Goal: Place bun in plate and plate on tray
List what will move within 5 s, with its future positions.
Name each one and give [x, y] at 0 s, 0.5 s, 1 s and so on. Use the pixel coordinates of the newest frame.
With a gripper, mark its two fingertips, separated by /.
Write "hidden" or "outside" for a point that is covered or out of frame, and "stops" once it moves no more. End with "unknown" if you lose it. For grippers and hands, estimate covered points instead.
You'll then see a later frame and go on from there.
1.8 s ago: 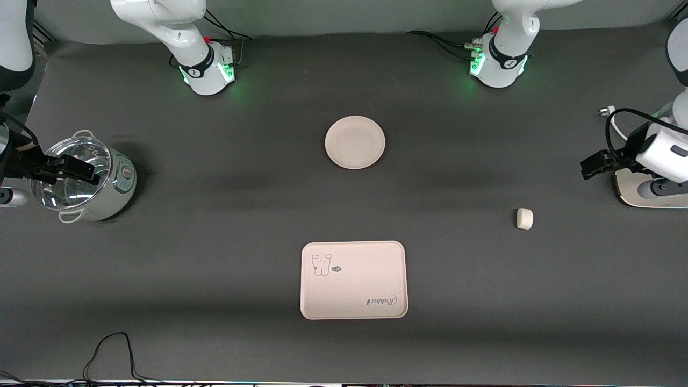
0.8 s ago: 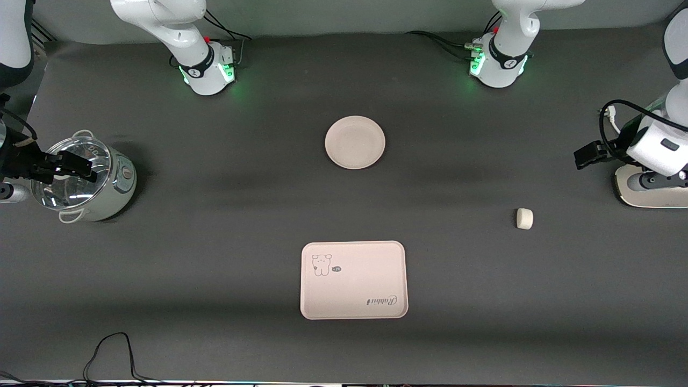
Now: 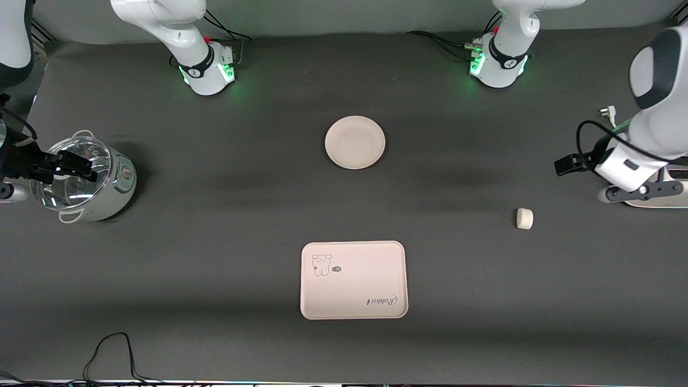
small white bun: [525, 218] [525, 218] [525, 218] [525, 218] [526, 219] [544, 199] [575, 160] [558, 135] [515, 132] hidden hidden
robot's left gripper: [559, 172]/[599, 168] [525, 192]/[558, 189] [510, 211]/[540, 209] [511, 216]/[533, 213] [518, 219]/[527, 218] [542, 201]/[549, 200] [586, 149]/[596, 147] [560, 130]/[570, 129] [437, 126]/[446, 125] [367, 139]/[374, 138] [358, 144]/[364, 143]

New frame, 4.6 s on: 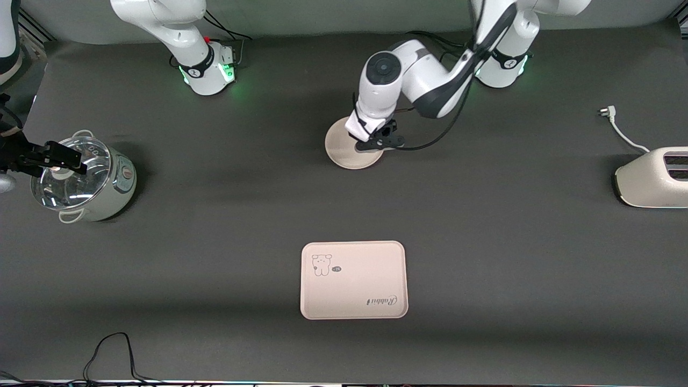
robot's left gripper: [365, 141]/[373, 140] [358, 145]/[365, 143] [350, 145]/[370, 140] [358, 166]/[385, 158] [425, 200]/[459, 188] [529, 210]/[570, 198] [588, 174]/[633, 163] [598, 169]/[644, 160] [584, 168]/[628, 161] [586, 161]/[631, 157] [594, 163]/[640, 160]
robot's right gripper: [43, 173]/[84, 171] [44, 173]/[84, 171] [45, 173]/[85, 170] [56, 173]/[97, 169] [78, 173]/[118, 166] [145, 175]/[182, 167] [244, 152]/[281, 144] [303, 122]/[336, 115] [295, 102]/[326, 93] [302, 125]/[331, 118] [315, 144]/[341, 139]

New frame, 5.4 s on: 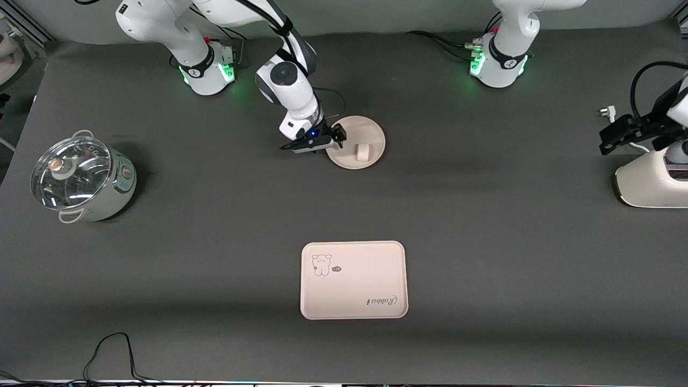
small white bun: [362, 153] [363, 153] [366, 157] [370, 163] [368, 195] [366, 227] [364, 259] [364, 286] stops
round cream plate: [355, 142] [355, 142] [359, 145] [363, 151] [362, 181] [360, 211] [359, 242] [359, 269] [359, 275] stops
robot's left gripper: [604, 151]/[653, 147] [610, 150]/[660, 145] [613, 150]/[663, 146] [615, 150]/[666, 146] [615, 150]/[666, 146] [613, 152]/[664, 148] [614, 152]/[665, 147] [614, 154]/[664, 150] [614, 155]/[664, 151] [628, 154]/[679, 148] [629, 155]/[681, 148]
robot's right gripper: [316, 151]/[341, 147] [320, 152]/[339, 148] [330, 151]/[331, 151] [332, 150]/[333, 150] [322, 141]/[323, 141] [323, 177]/[325, 177] [320, 240]/[322, 240] [321, 268]/[323, 268] [324, 271]/[325, 271] [319, 271]/[333, 272] [306, 267]/[334, 271]

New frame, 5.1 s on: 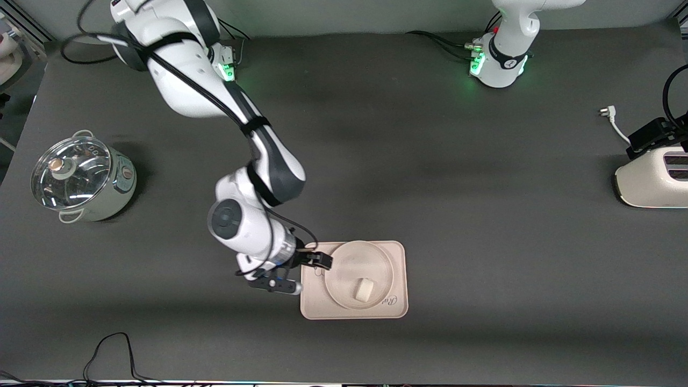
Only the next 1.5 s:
robot's right gripper: [297, 263]/[327, 267] [222, 217]/[254, 222] [112, 167]/[150, 166] [67, 170]/[106, 170]

